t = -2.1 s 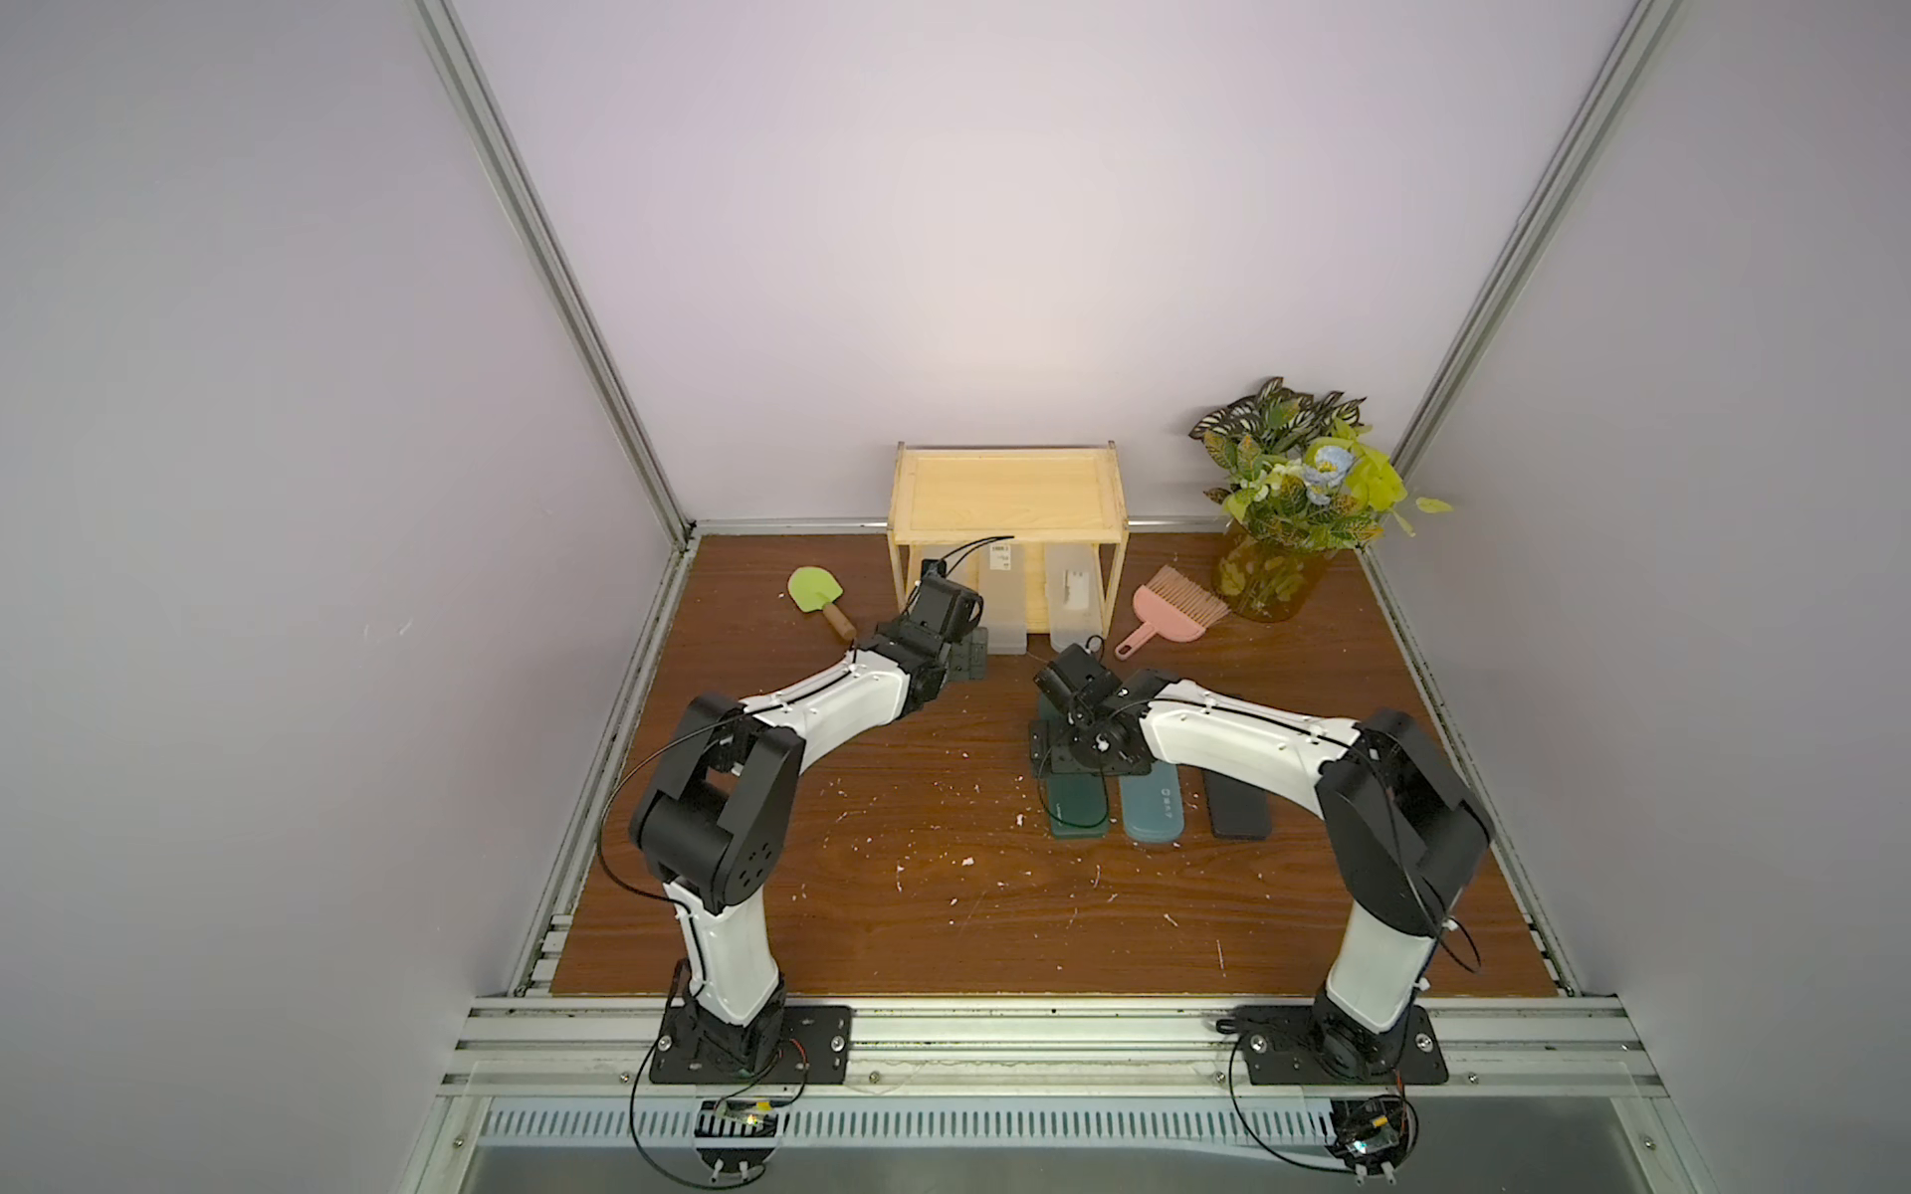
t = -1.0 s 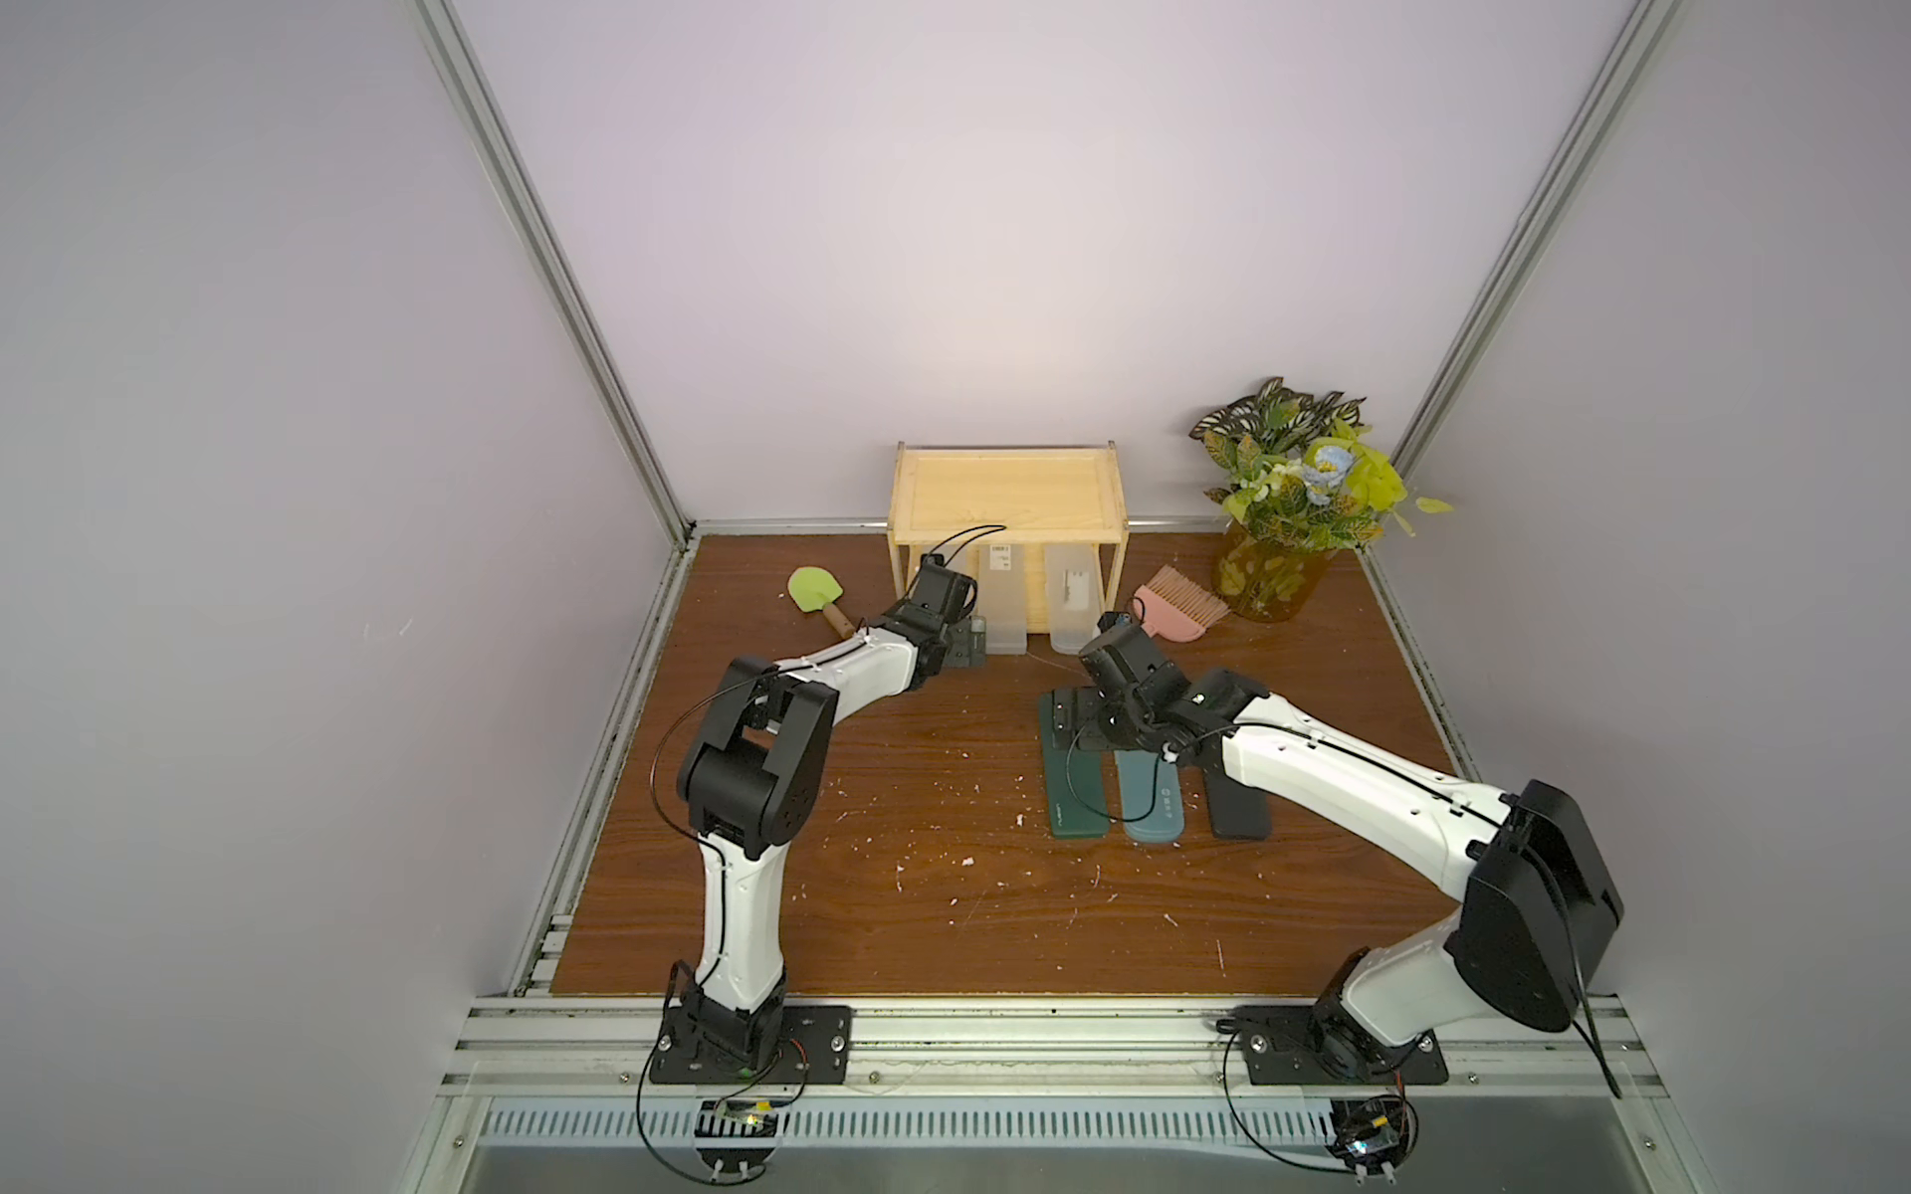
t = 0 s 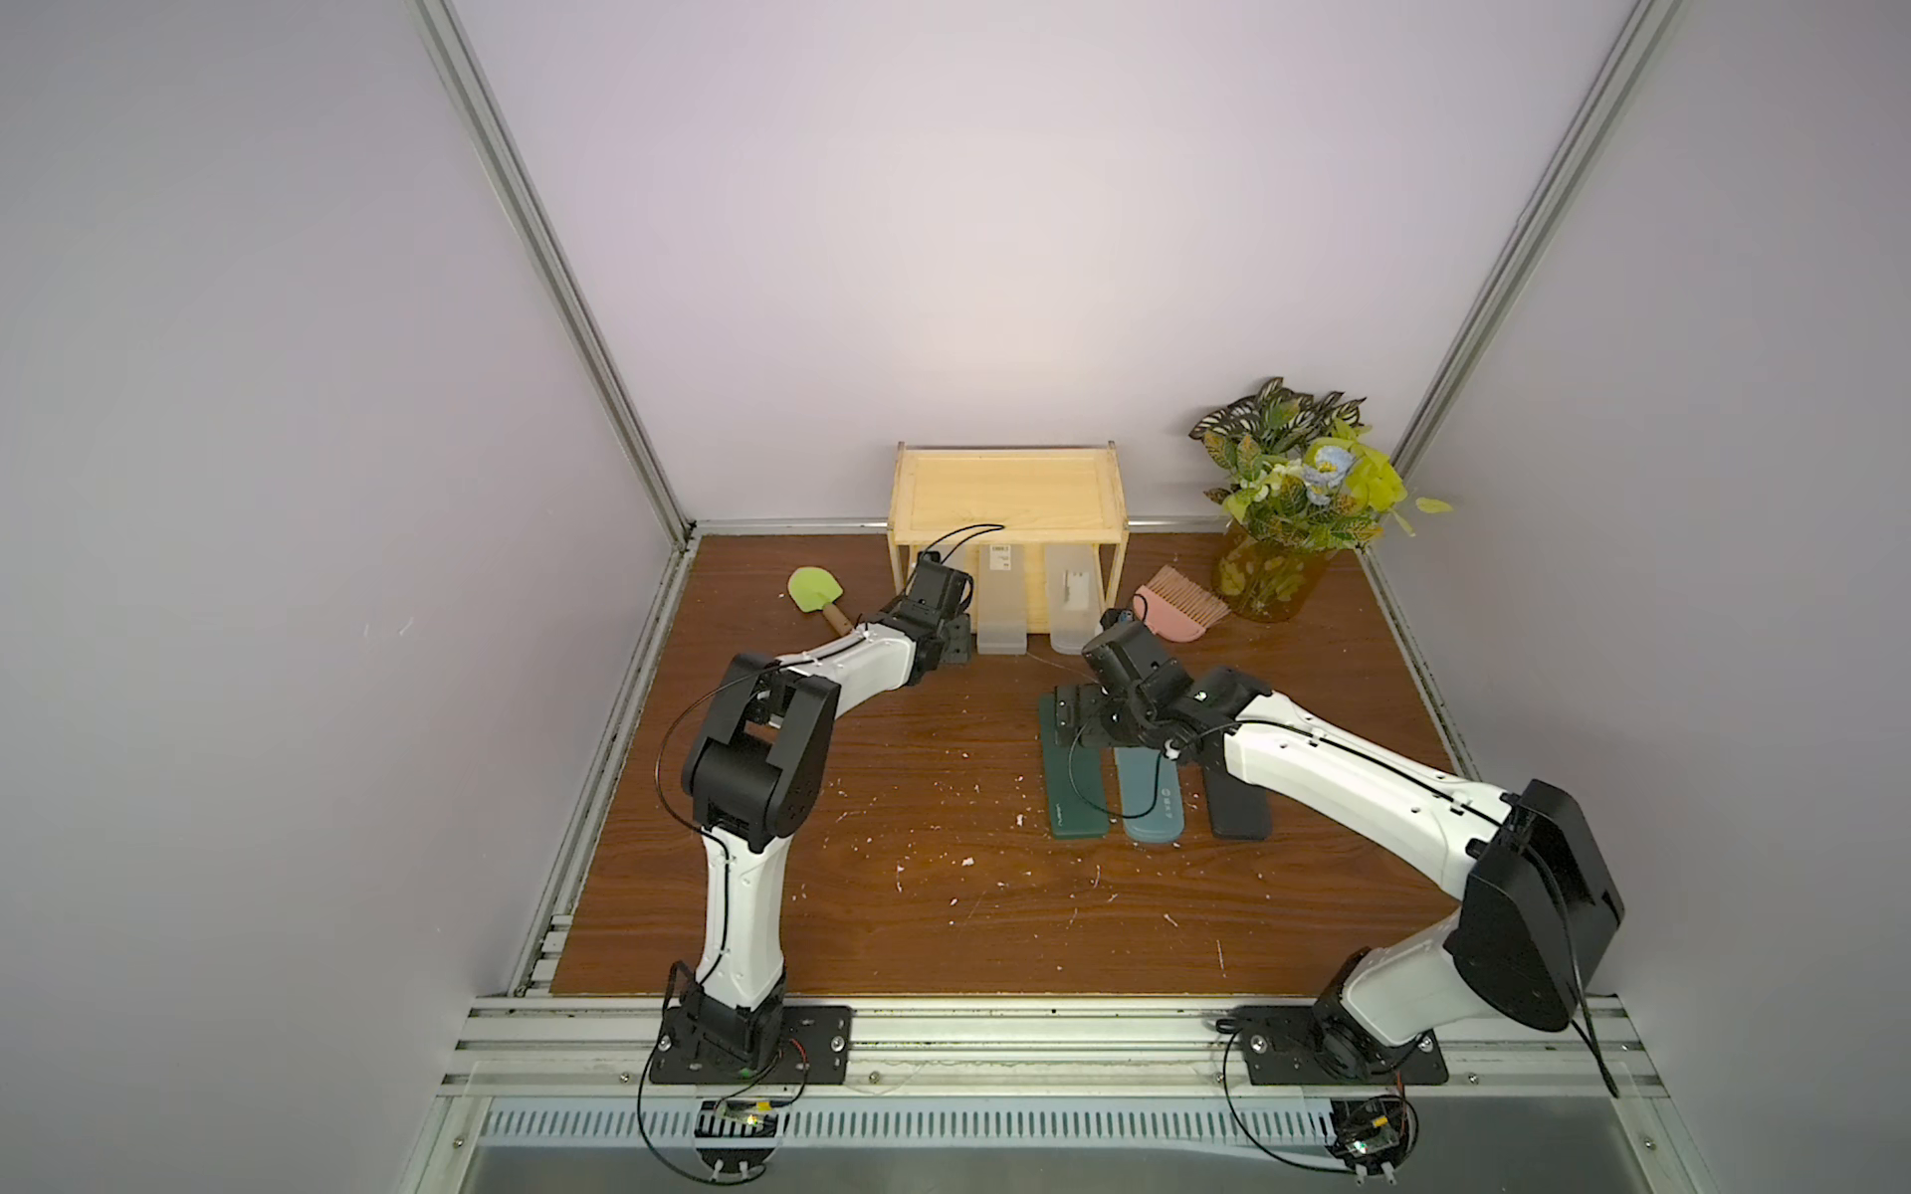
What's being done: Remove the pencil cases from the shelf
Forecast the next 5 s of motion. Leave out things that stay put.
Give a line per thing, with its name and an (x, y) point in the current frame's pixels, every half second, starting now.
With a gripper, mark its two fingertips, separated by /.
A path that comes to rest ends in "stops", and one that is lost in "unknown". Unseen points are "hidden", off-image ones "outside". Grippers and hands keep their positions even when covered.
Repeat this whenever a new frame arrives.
translucent rectangular pencil case: (944, 591) (936, 593) (930, 611) (941, 680) (961, 773) (982, 774) stops
robot's left gripper: (919, 634)/(957, 632) (910, 647)/(949, 644) (904, 652)/(947, 648) (919, 732)/(965, 730) (942, 843)/(989, 839) (975, 833)/(1021, 828) (986, 826)/(1032, 823) (976, 823)/(1021, 818) (958, 827)/(1030, 823) (955, 677)/(1029, 672) (963, 633)/(1029, 636)

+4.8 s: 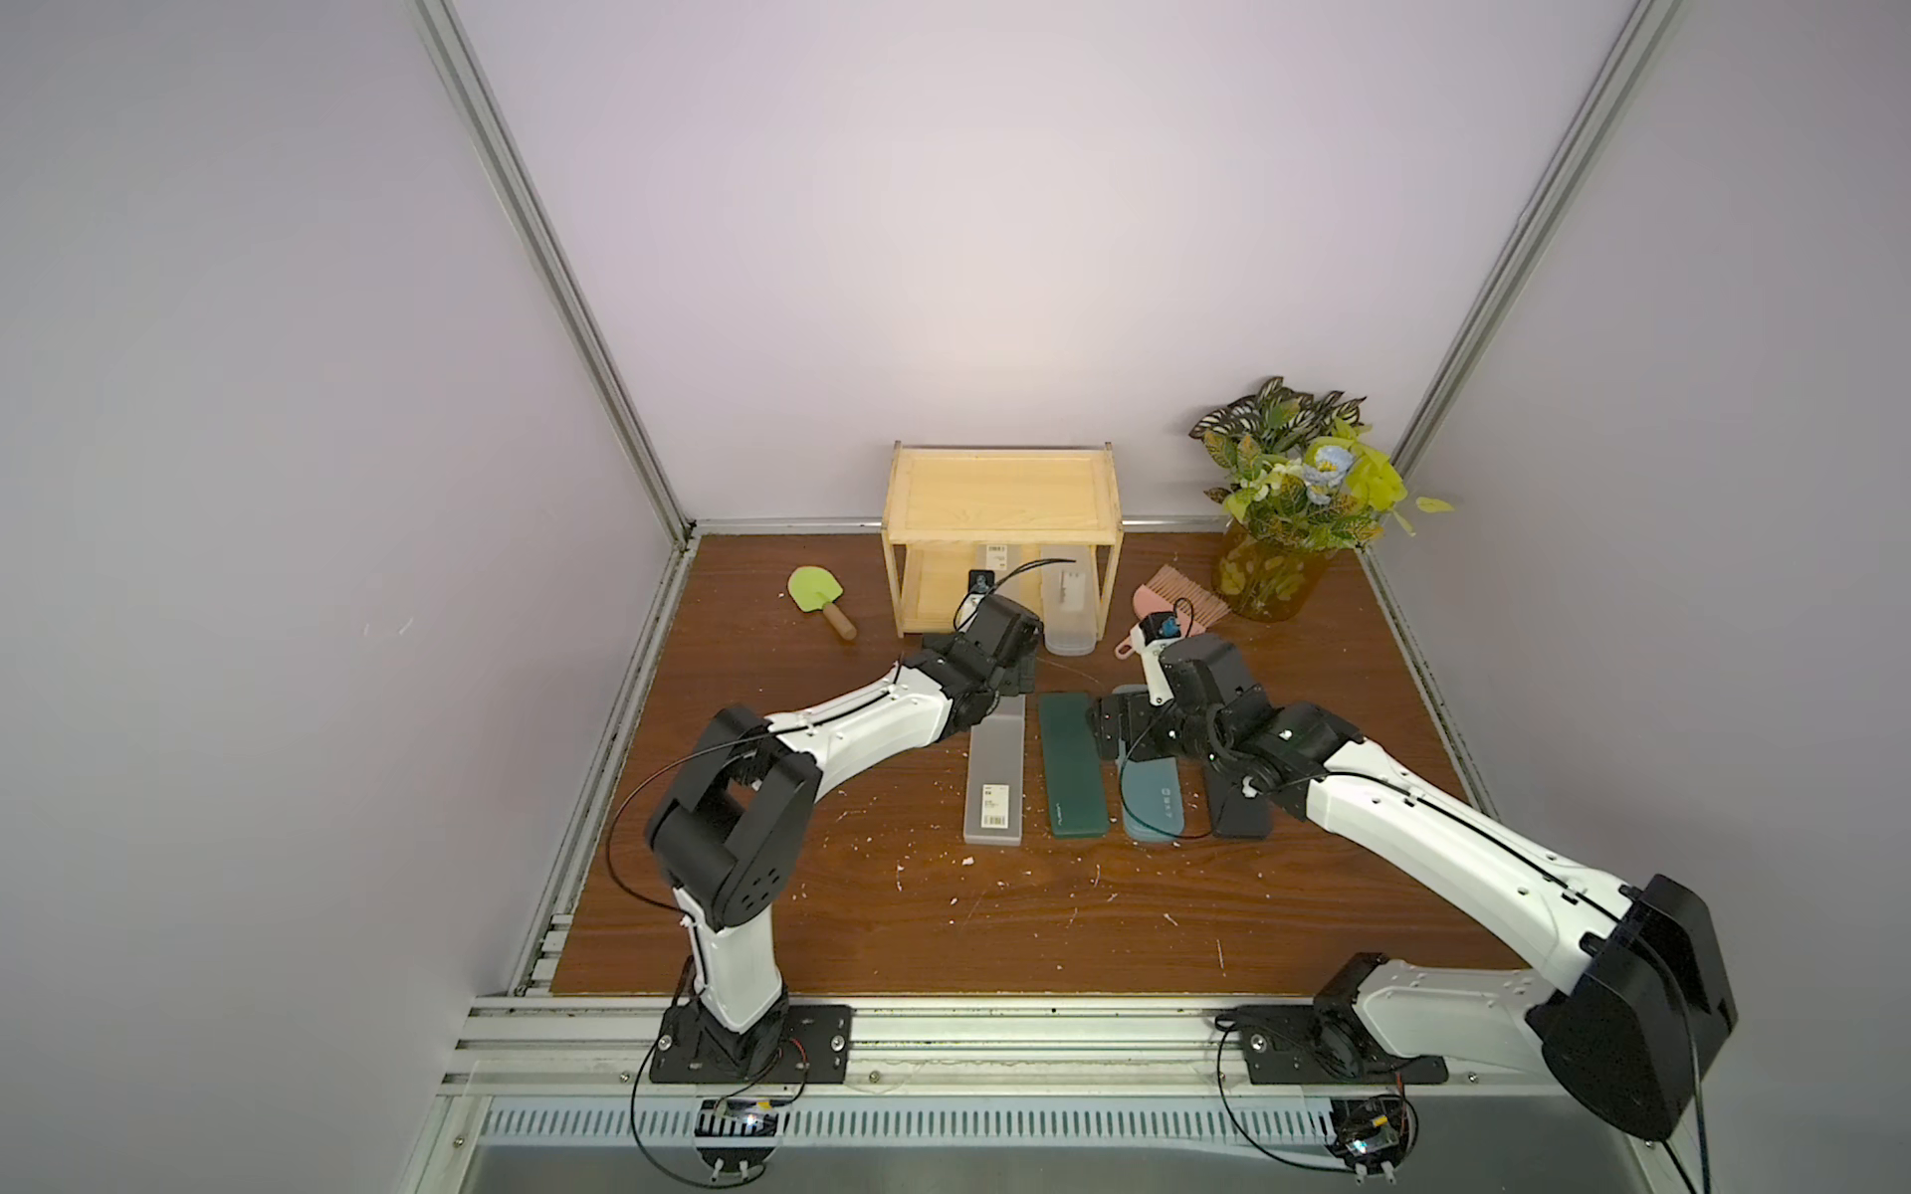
translucent rectangular pencil case: (997, 594) (999, 590) (1000, 588) (1000, 588) (1000, 588) (994, 591) (955, 613) (911, 677) (885, 735) (892, 748) (902, 744)
robot's left gripper: (952, 649)/(1019, 650) (967, 611)/(1031, 614) (968, 620)/(1030, 624) (969, 623)/(1024, 626) (973, 629)/(1018, 631) (969, 632)/(1010, 635) (935, 649)/(979, 651) (885, 727)/(932, 726) (861, 786)/(908, 785) (870, 799)/(916, 797) (882, 794)/(927, 792)

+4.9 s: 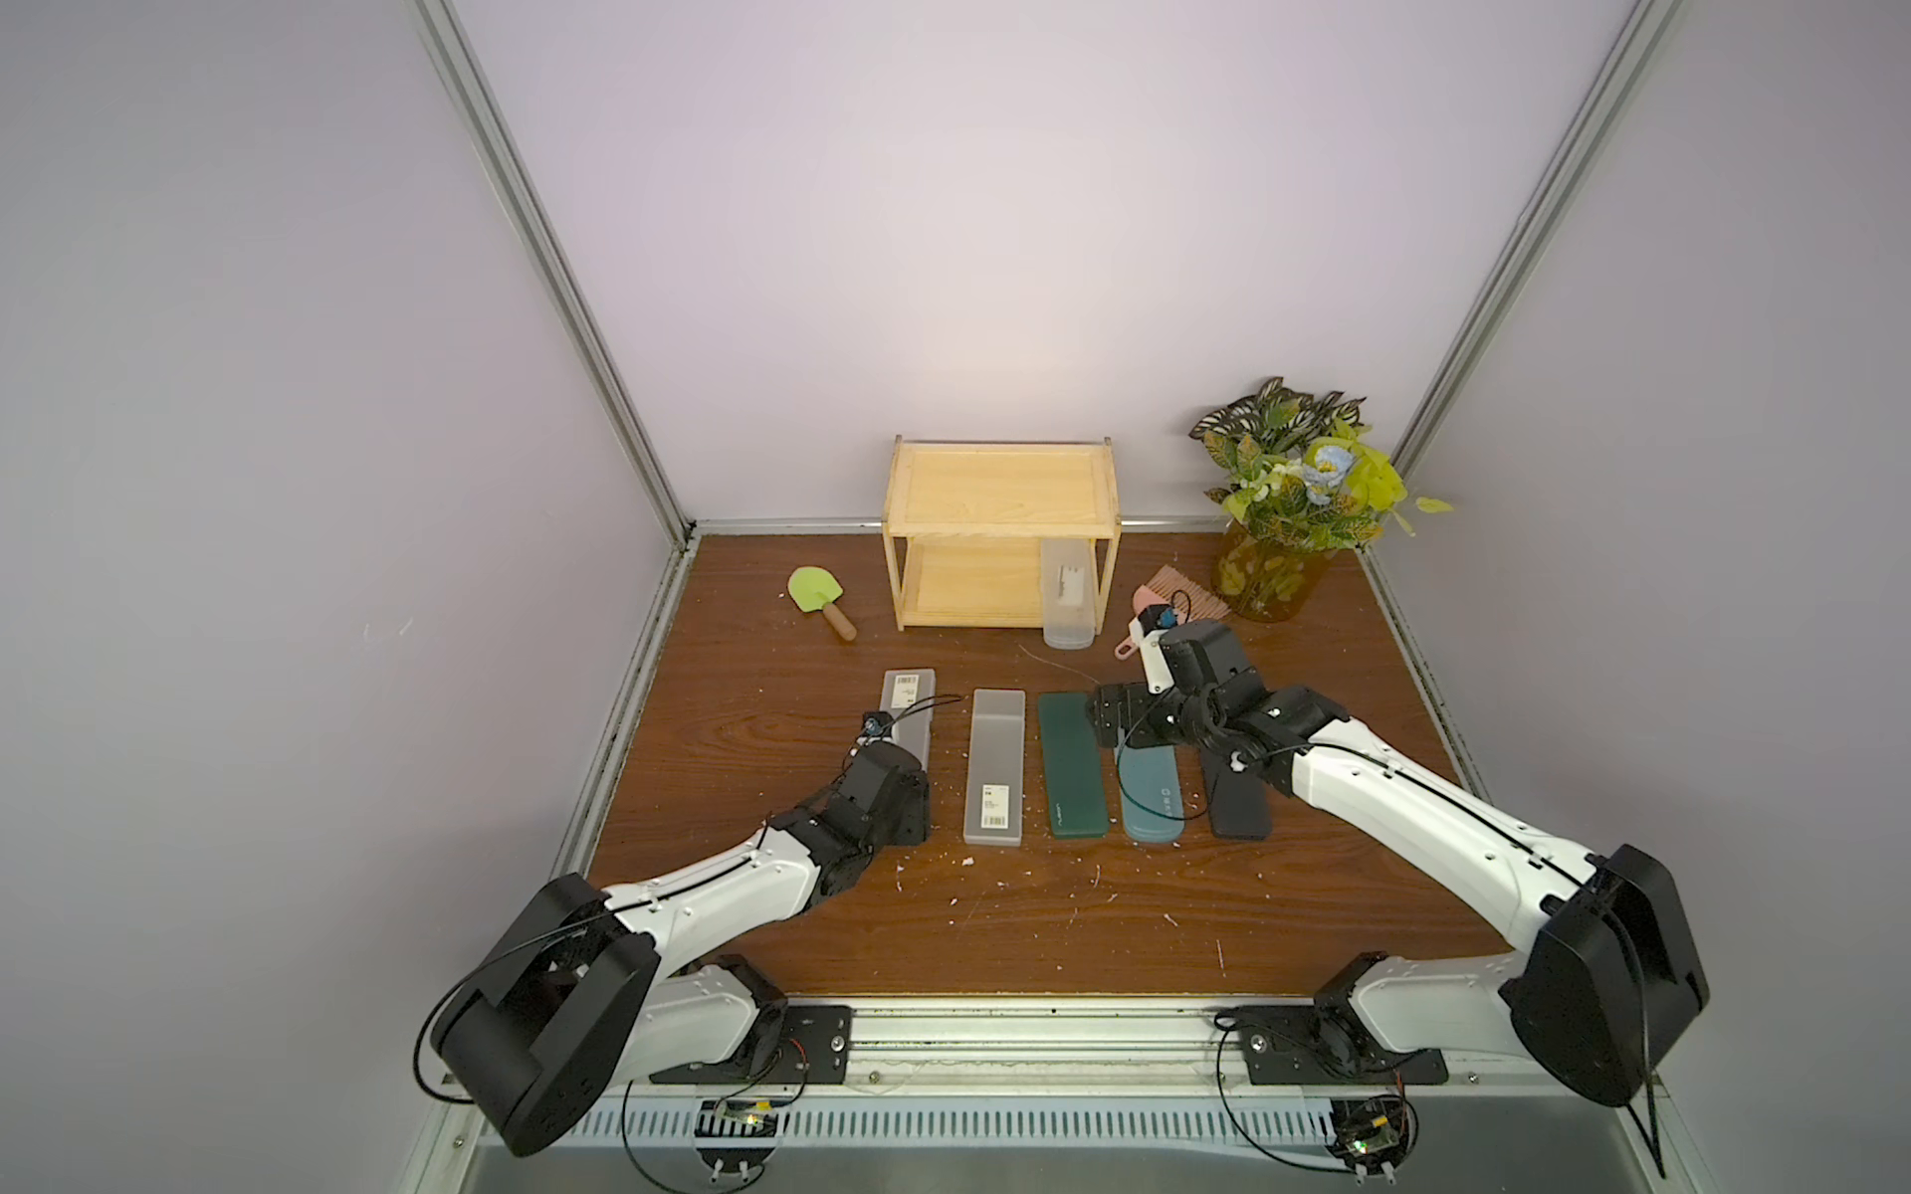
robot's left gripper: (881, 795)/(927, 793) (882, 800)/(928, 798) (869, 811)/(937, 807) (902, 720)/(972, 717) (1012, 654)/(1078, 659) (1053, 633)/(1117, 638) (1048, 646)/(1109, 652) (1053, 638)/(1115, 644) (1050, 638)/(1100, 644) (1053, 639)/(1093, 644) (1024, 657)/(1071, 663)
robot's right gripper: (1095, 710)/(1162, 704) (1095, 710)/(1161, 704) (1095, 709)/(1161, 703) (1095, 707)/(1161, 701) (1142, 672)/(1209, 675) (1160, 674)/(1227, 678) stops

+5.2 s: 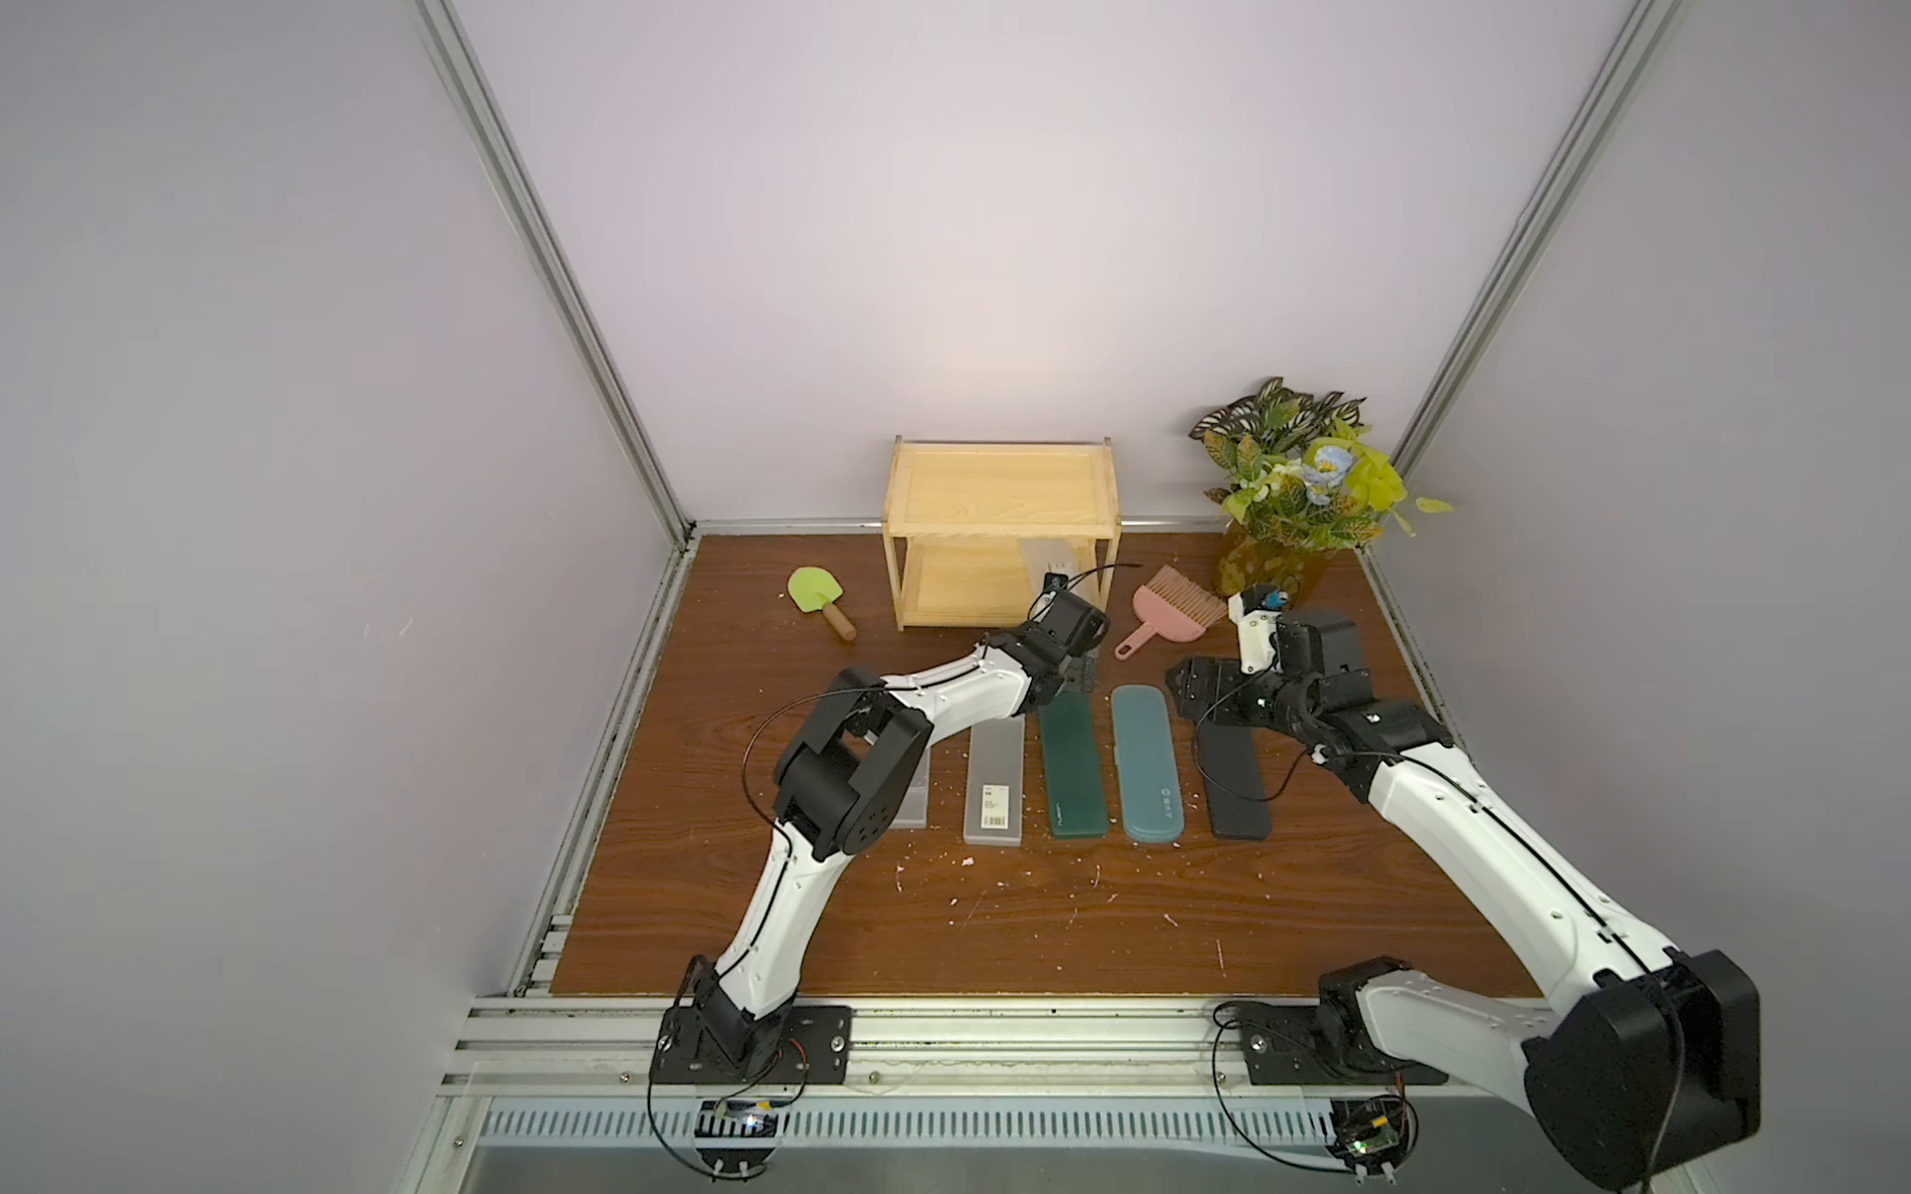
robot's left gripper: (1022, 650)/(1082, 656) (1057, 618)/(1120, 618) (1048, 632)/(1110, 632) (1045, 632)/(1106, 633) (1035, 633)/(1096, 634) (1018, 646)/(1078, 648) (1033, 638)/(1094, 640) (1038, 619)/(1100, 620) (1034, 618)/(1095, 618) (1029, 626)/(1089, 626) (1030, 624)/(1080, 623)

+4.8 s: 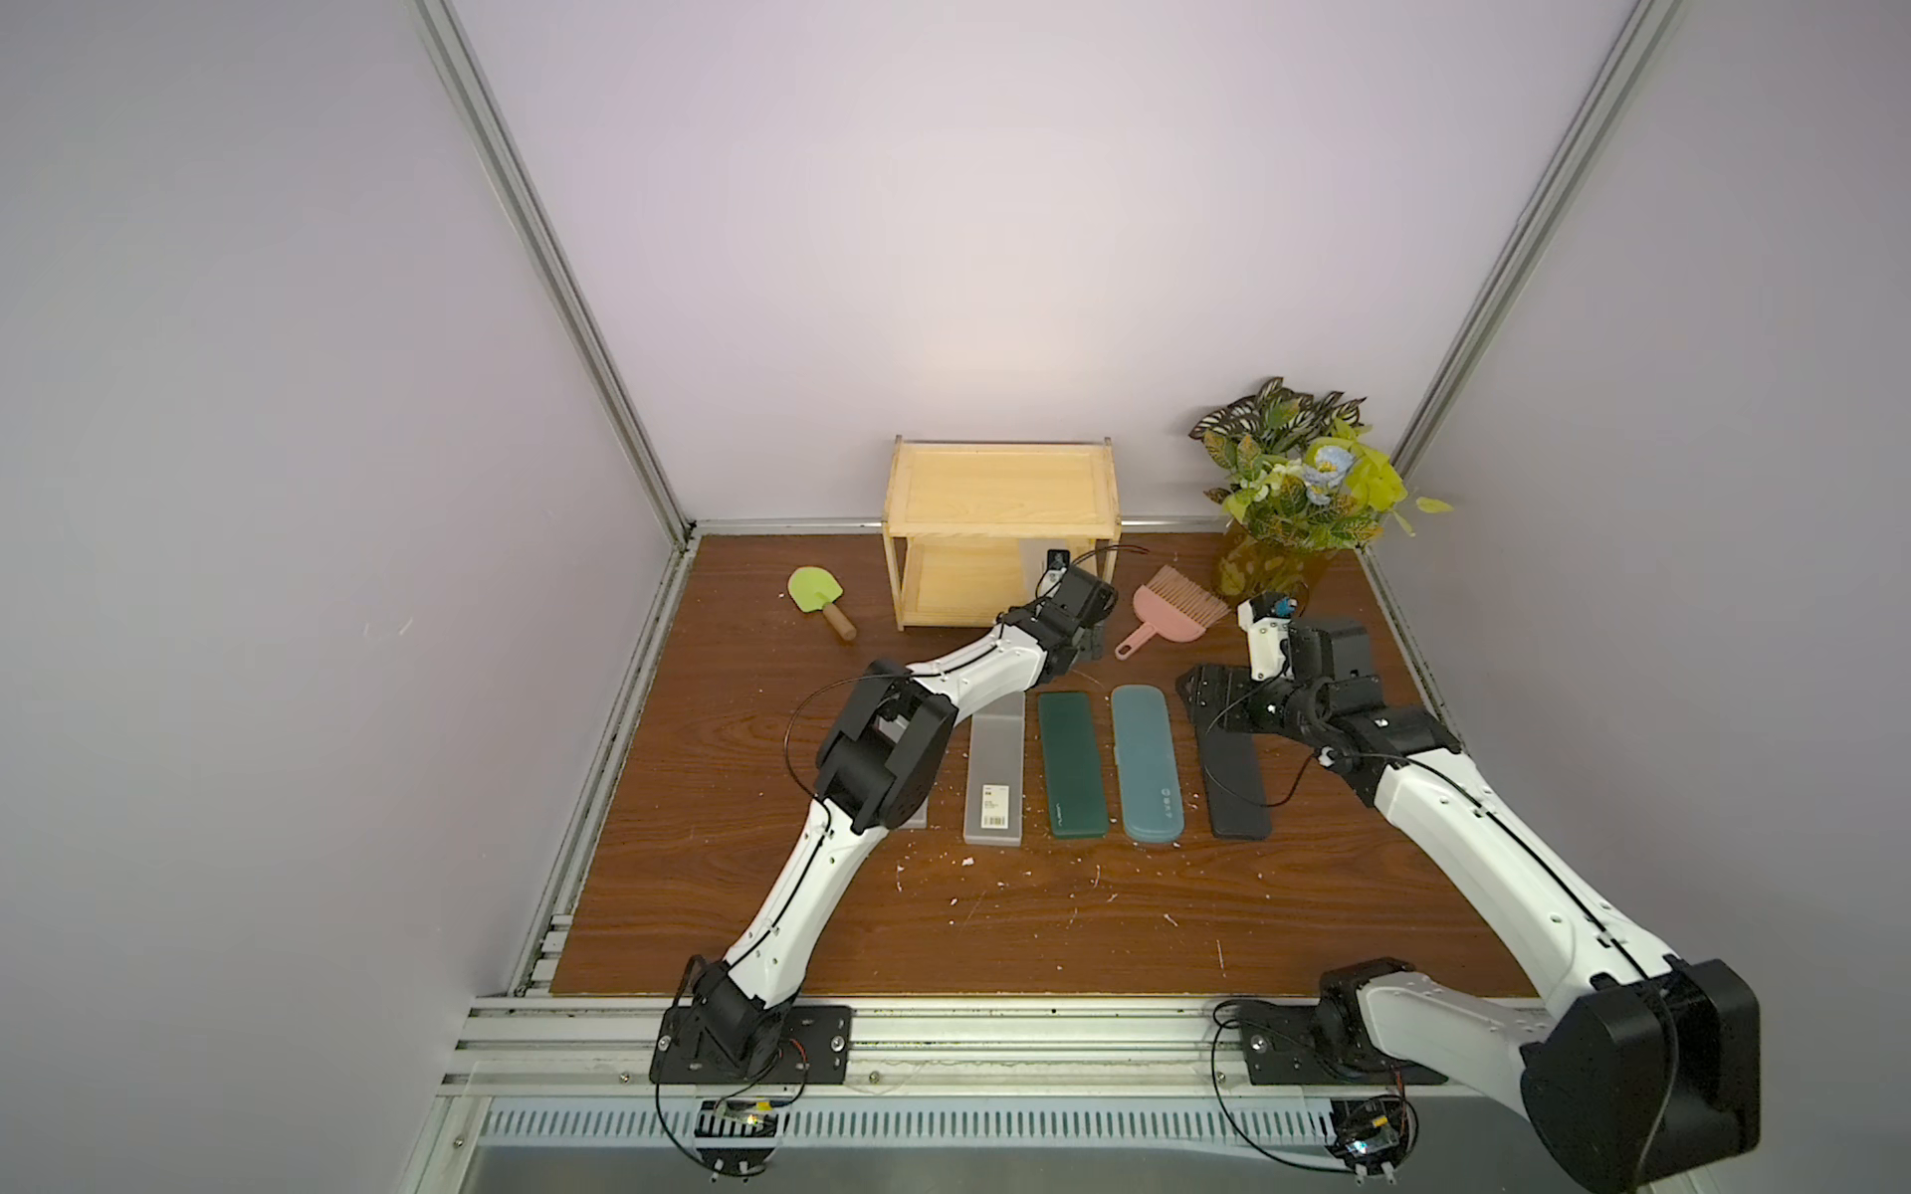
translucent rounded pencil case: (1051, 588) (1048, 588) (1039, 594) (1031, 600) (1015, 610) (1006, 611) (1006, 598) stops
robot's left gripper: (1029, 624)/(1084, 624) (1033, 624)/(1076, 623) (1031, 626)/(1073, 625) (1019, 635)/(1061, 637) (999, 650)/(1043, 652) (990, 652)/(1035, 655) (996, 631)/(1039, 632) (995, 633)/(1038, 635) (984, 616)/(1045, 617) (993, 613)/(1044, 614) (989, 622)/(1031, 623)

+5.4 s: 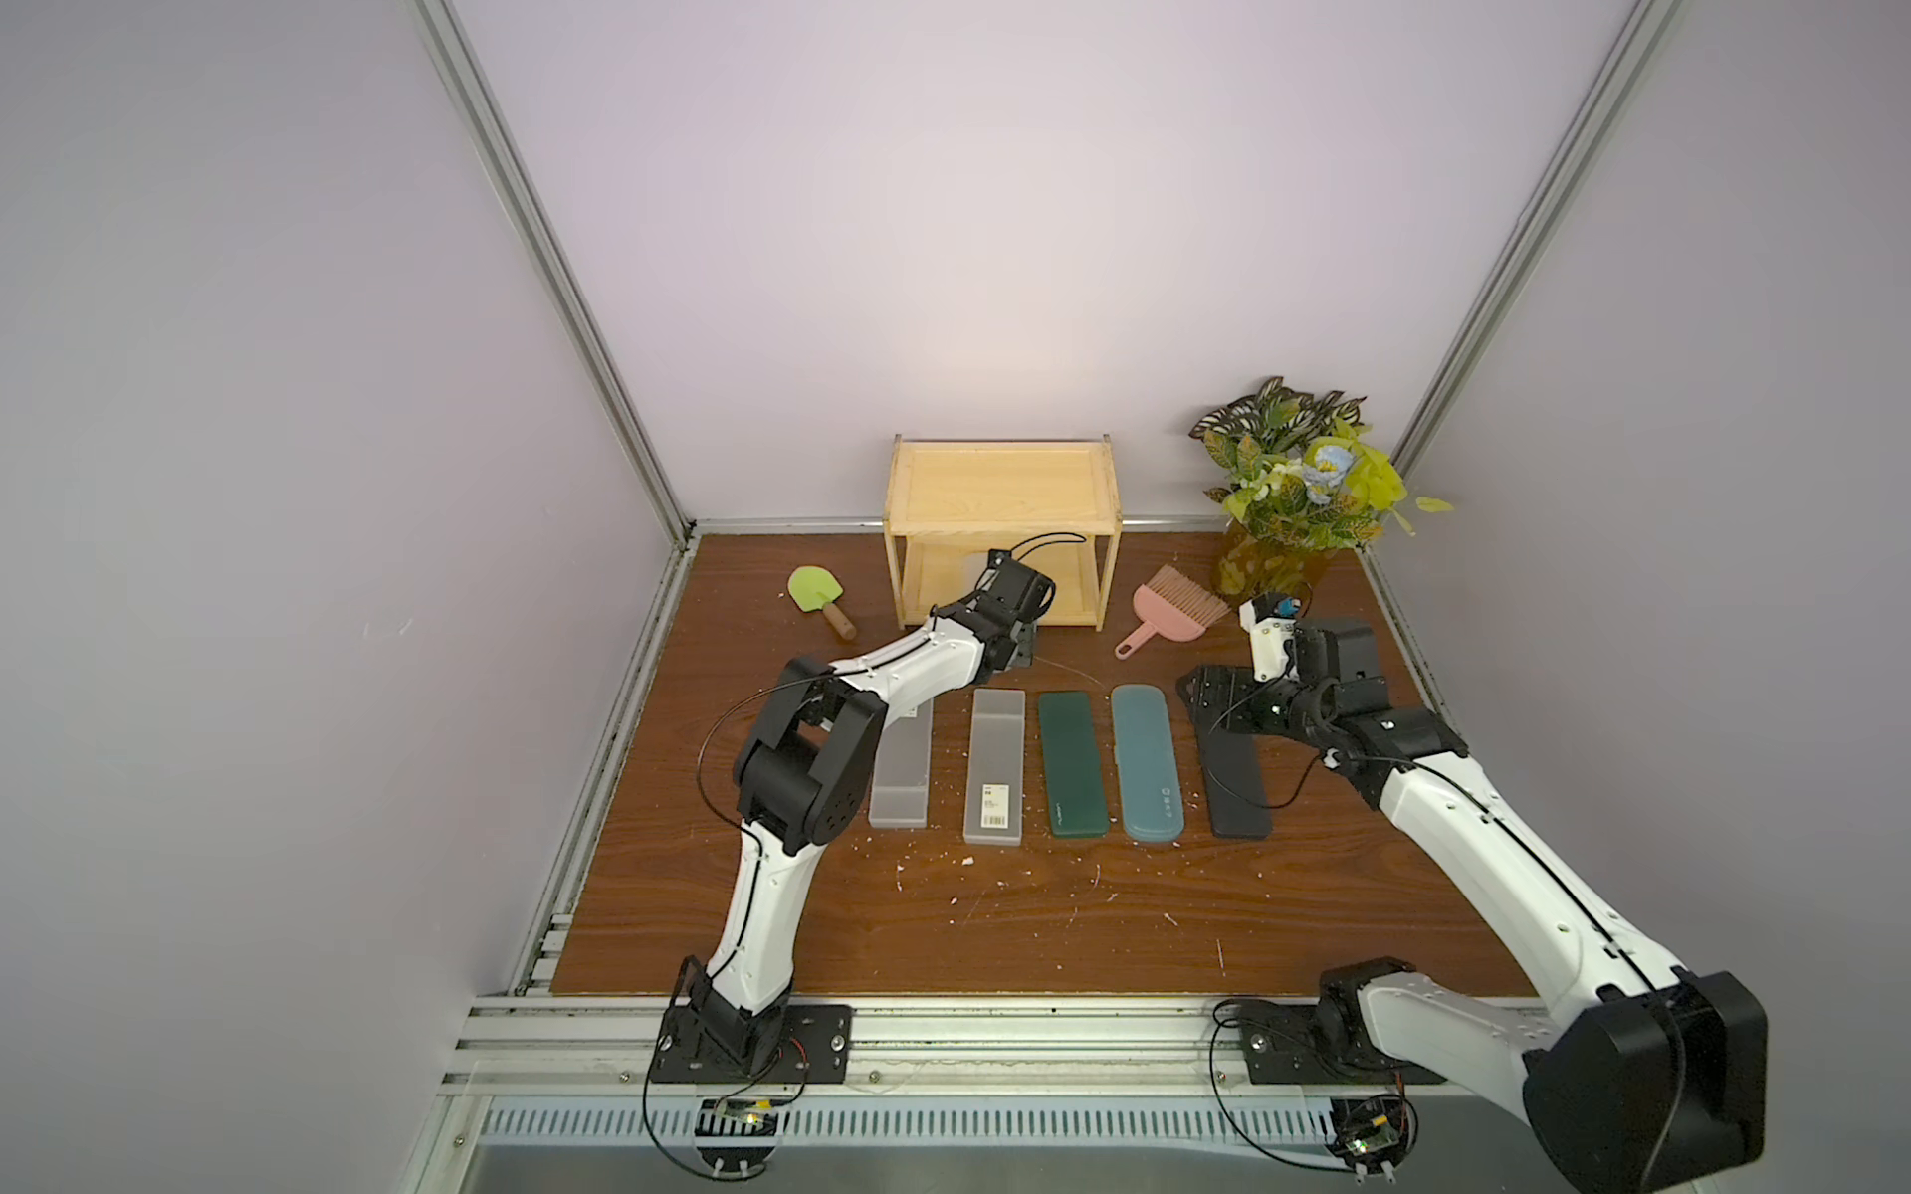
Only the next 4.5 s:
translucent rounded pencil case: (997, 594) (941, 672) (834, 719) (817, 743) (826, 727) (822, 717) (813, 731) (815, 748) stops
robot's left gripper: (973, 633)/(1016, 634) (923, 700)/(971, 701) (826, 762)/(879, 752) (799, 785)/(852, 774) (805, 776)/(857, 772) (805, 748)/(856, 746) (795, 772)/(846, 765) (787, 780)/(853, 775) (763, 720)/(838, 714) (718, 728)/(794, 712)
robot's right gripper: (1186, 686)/(1251, 691) (1182, 684)/(1245, 688) (1170, 687)/(1230, 689) (1170, 685)/(1230, 688) (1168, 688)/(1228, 690) (1167, 693)/(1227, 694) (1165, 694)/(1225, 695) (1167, 693)/(1227, 694) (1167, 690)/(1228, 691) (1195, 630)/(1264, 631)

